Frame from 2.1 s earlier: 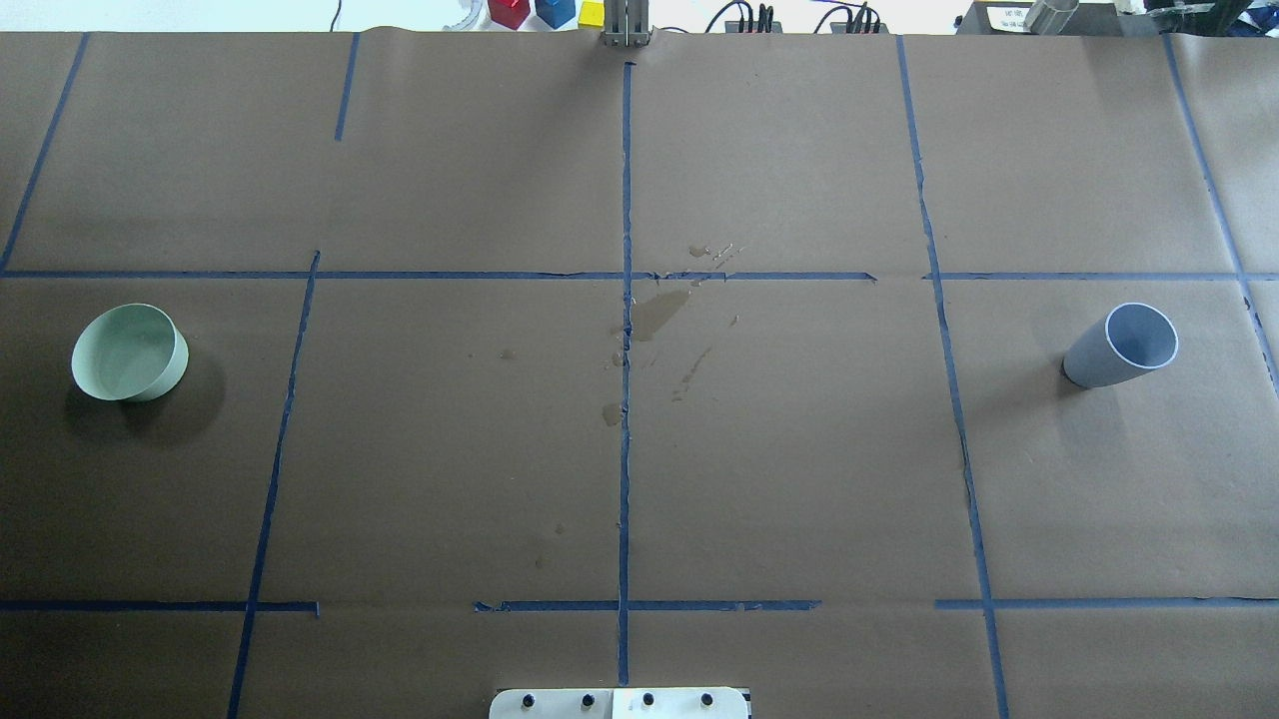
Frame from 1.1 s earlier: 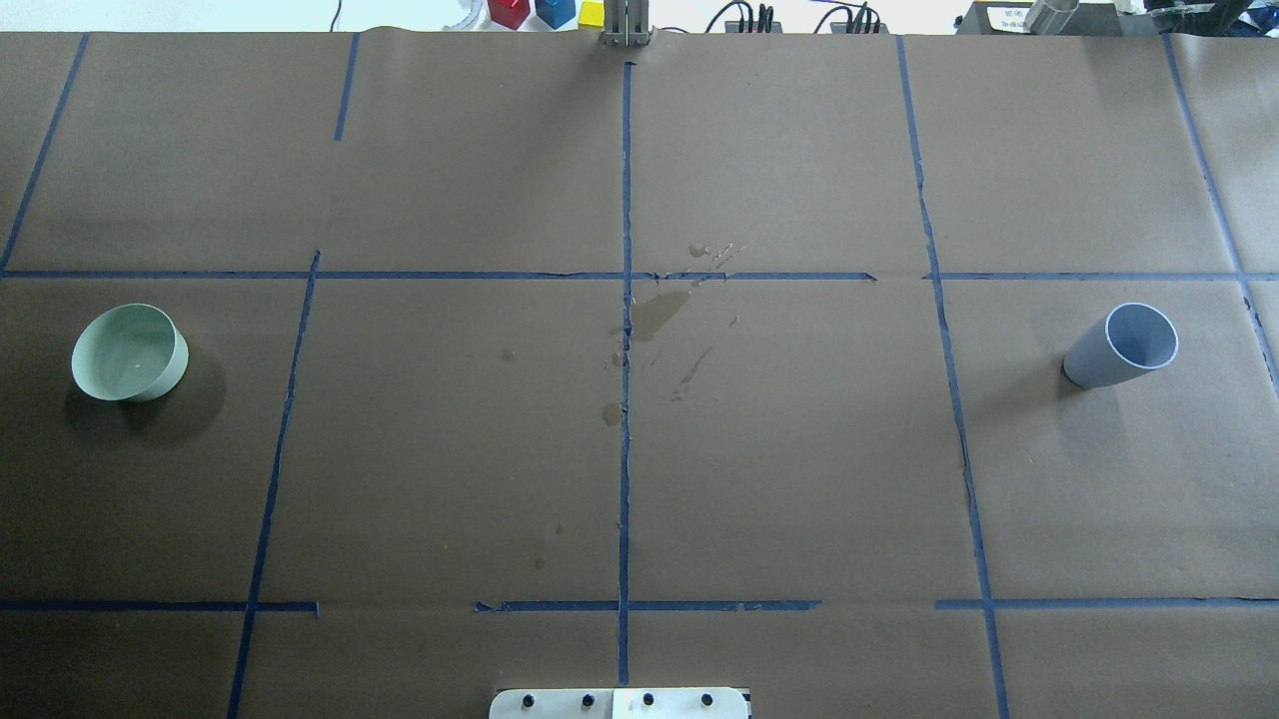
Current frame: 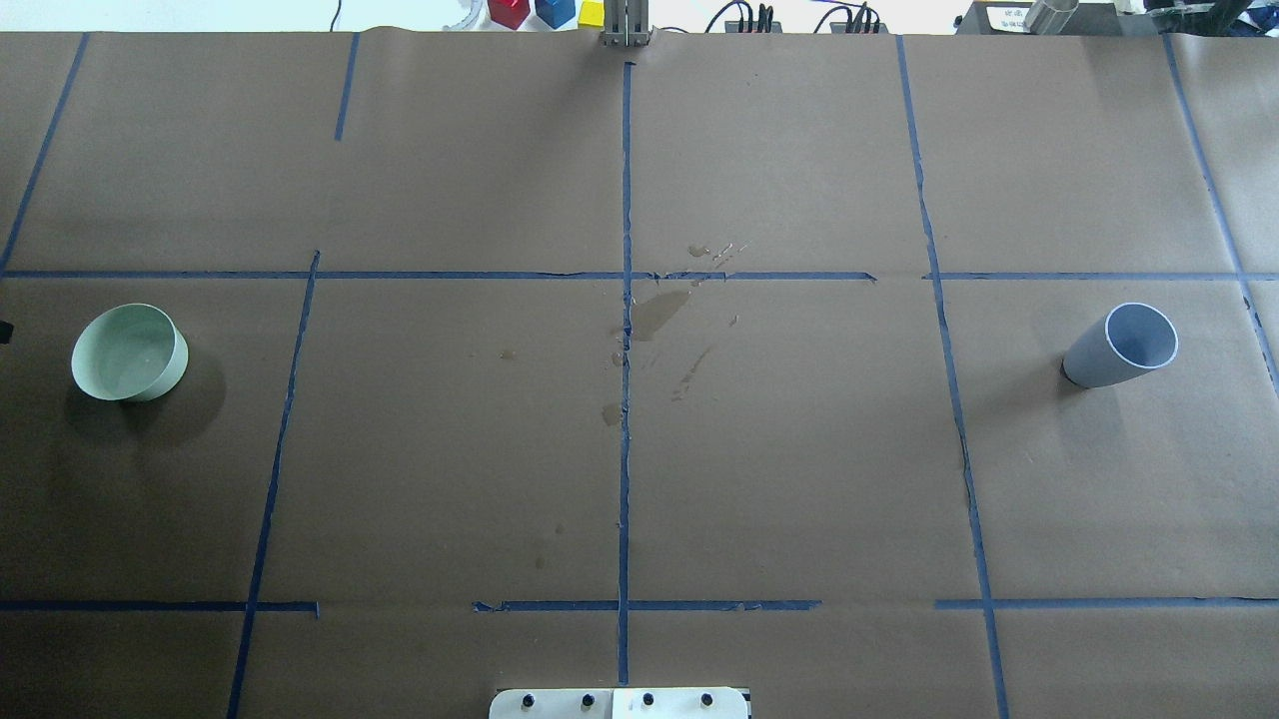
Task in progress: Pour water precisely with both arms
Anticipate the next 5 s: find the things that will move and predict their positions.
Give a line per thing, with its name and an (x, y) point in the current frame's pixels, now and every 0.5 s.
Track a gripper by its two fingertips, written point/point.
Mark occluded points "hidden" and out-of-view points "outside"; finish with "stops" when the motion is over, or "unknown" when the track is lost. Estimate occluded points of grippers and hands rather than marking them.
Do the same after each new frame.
pale green bowl: (130, 354) (130, 354) (135, 357) (158, 367) (189, 348) (295, 285) (474, 278) (603, 293) (632, 307) (630, 323) (628, 331)
robot's left gripper: outside/(5, 336) (16, 365)/(85, 354) (60, 375)/(124, 365) (106, 381)/(109, 381) (138, 360)/(140, 360) (248, 304)/(250, 303) (423, 302)/(425, 301) (547, 317)/(549, 316) (584, 329)/(586, 328) (581, 344)/(583, 343) (577, 353)/(583, 350)

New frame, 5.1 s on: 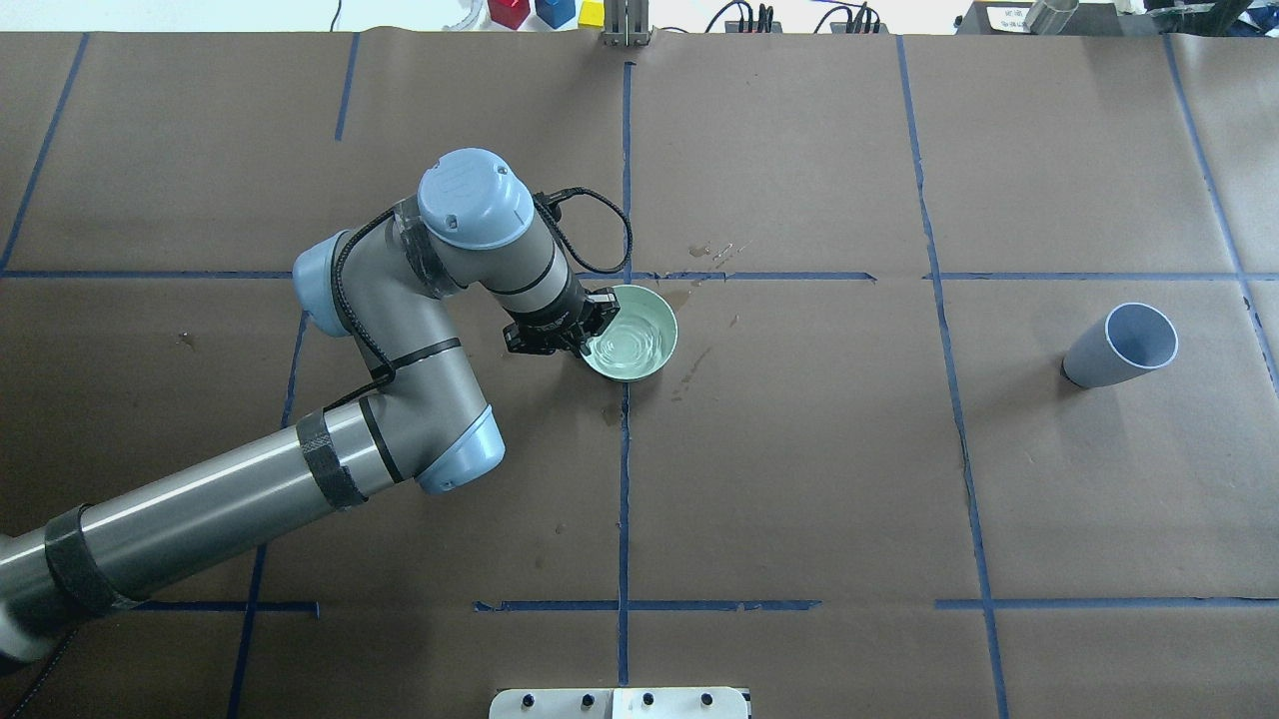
robot's left gripper: (575, 353)/(584, 350) (530, 341)/(593, 318) (384, 310)/(460, 298) (124, 271)/(215, 286) outside outside outside outside stops
robot's right gripper: outside outside outside outside outside (1149, 281)/(1230, 266) (1103, 320)/(1188, 308) (1103, 368)/(1188, 360) (1108, 389)/(1190, 384) (1107, 394)/(1189, 393) (1087, 377)/(1167, 379)

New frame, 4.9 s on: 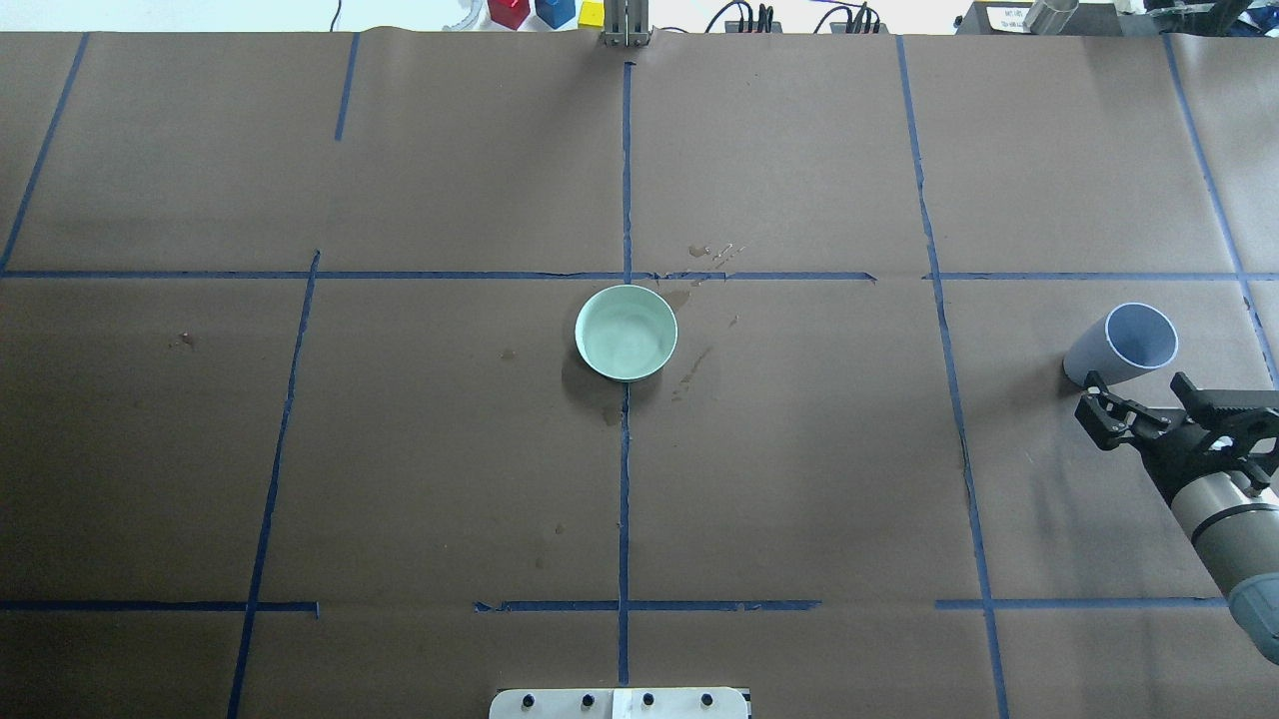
tall blue-grey cup: (1119, 346) (1119, 346) (1119, 346) (1122, 345) (1125, 344) (1118, 337) (1109, 329) (1084, 319) (992, 299) (891, 281) (800, 268)
robot's right gripper: (1092, 380)/(1173, 381) (1080, 371)/(1159, 373) (1068, 364)/(1147, 366) (1066, 360)/(1145, 362) (1078, 345)/(1157, 349) (1074, 334)/(1148, 339) (1065, 325)/(1132, 329) (1047, 319)/(1117, 317) (960, 303)/(1030, 289) (842, 278)/(908, 256) (740, 272)/(798, 244)

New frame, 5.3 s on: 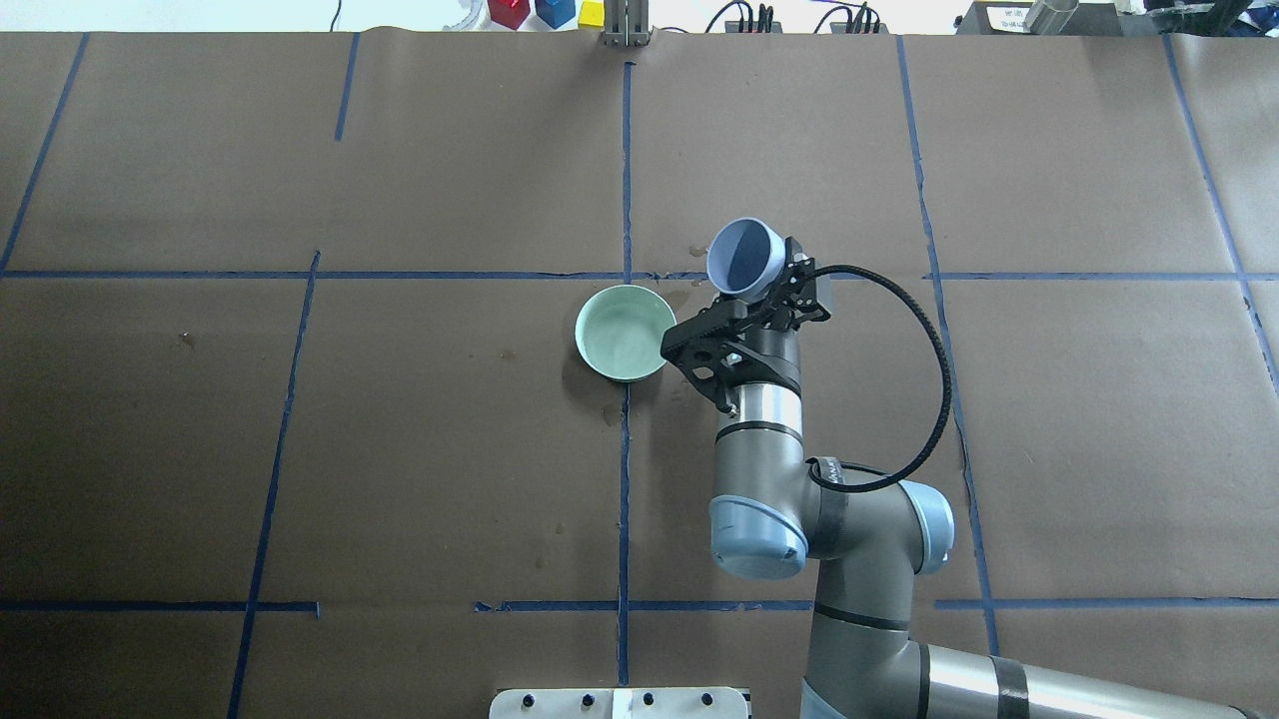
tall blue-grey cup: (751, 262) (727, 275) (734, 283) (735, 287) (734, 290) (733, 292) (731, 292) (710, 288) (691, 284) (675, 271) (745, 250)
robot's right gripper: (712, 278)/(766, 248) (706, 288)/(748, 253) (718, 292)/(744, 253) (723, 297)/(733, 255) (724, 300)/(728, 258) (724, 301)/(727, 259) (720, 301)/(723, 259) (700, 296)/(709, 252) (670, 295)/(701, 254) (655, 289)/(709, 256) (707, 270)/(777, 247)

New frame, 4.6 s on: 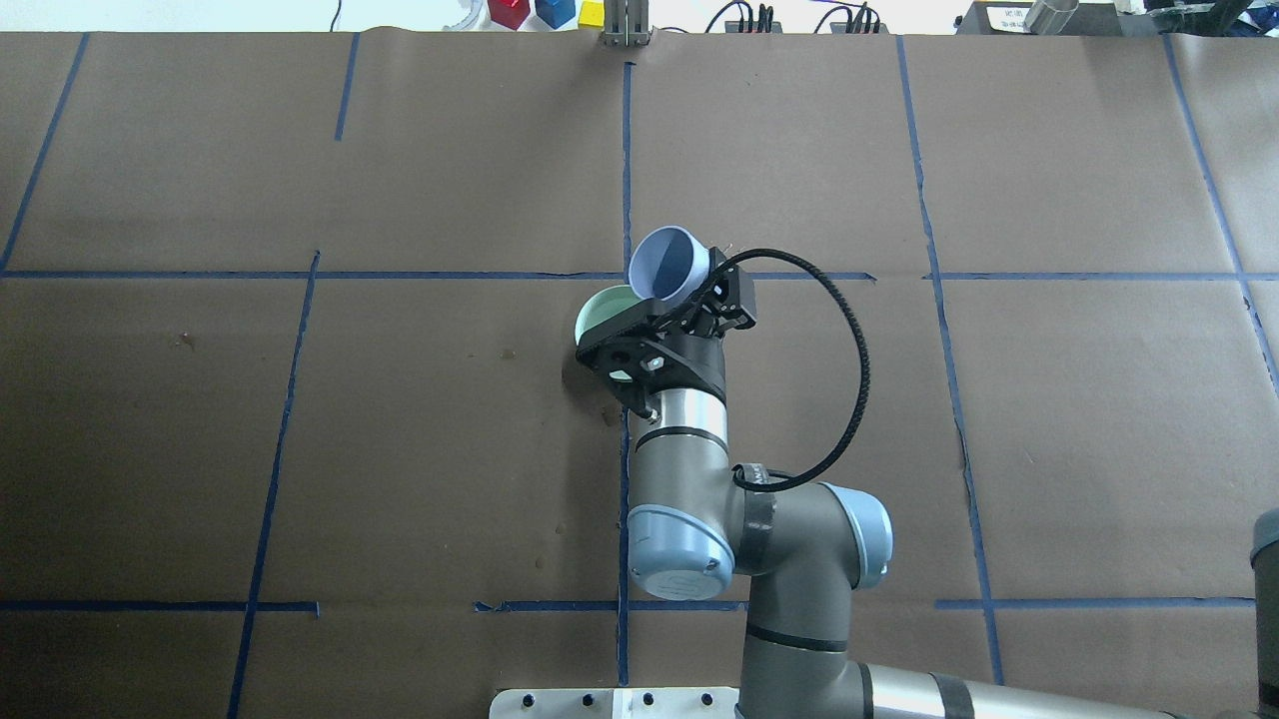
tall blue-grey cup: (674, 270) (755, 247) (831, 253) (1004, 306) (1100, 333) (1123, 345) (1115, 346) stops
robot's right gripper: (658, 286)/(715, 255) (718, 269)/(790, 247) (841, 279)/(918, 265) (968, 316)/(1041, 305) (1053, 342)/(1122, 332) (1076, 353)/(1144, 343) (1065, 353)/(1132, 344) (1067, 340)/(1135, 332) (1071, 335)/(1139, 327) (1069, 333)/(1141, 325) (1072, 327)/(1151, 320)

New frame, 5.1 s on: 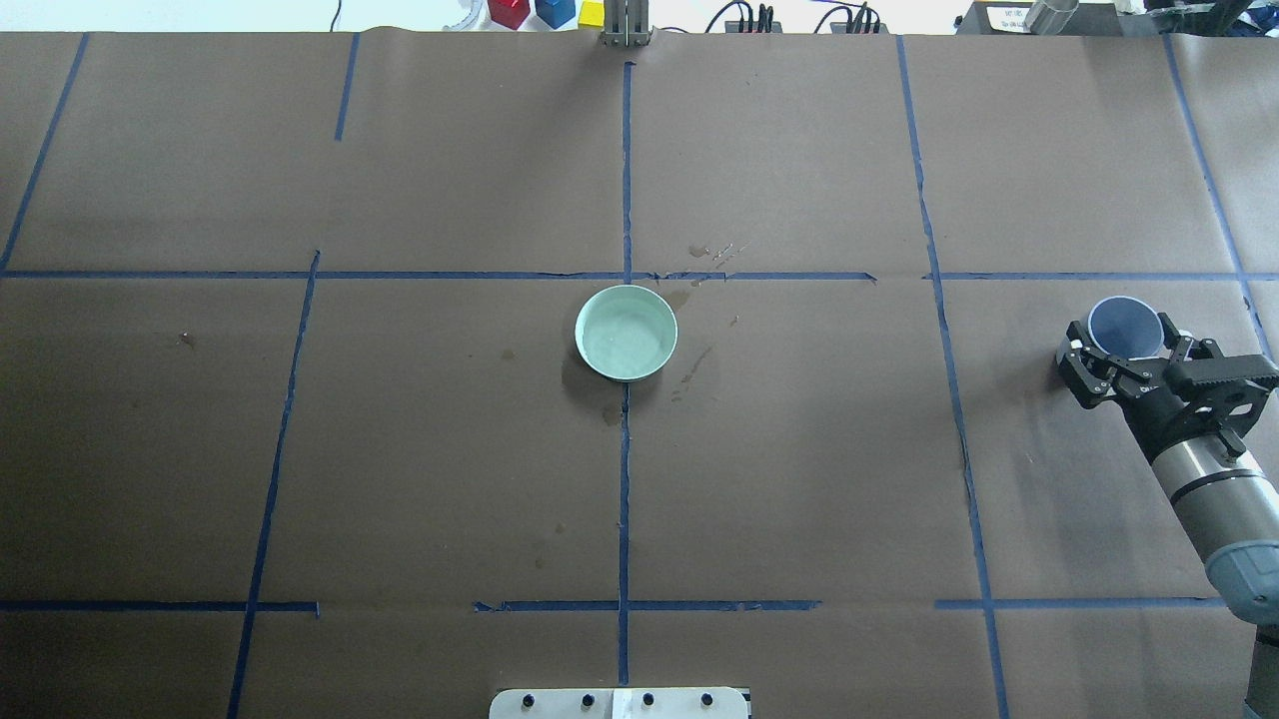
robot's left gripper: outside outside outside outside outside outside outside outside (195, 267)/(274, 263) (433, 320)/(507, 307) (499, 326)/(571, 308)
robot's right gripper: (1073, 326)/(1153, 319) (1085, 312)/(1167, 306) (1103, 271)/(1189, 264) (1145, 222)/(1230, 213) (1203, 211)/outside (1276, 245)/outside outside outside stops

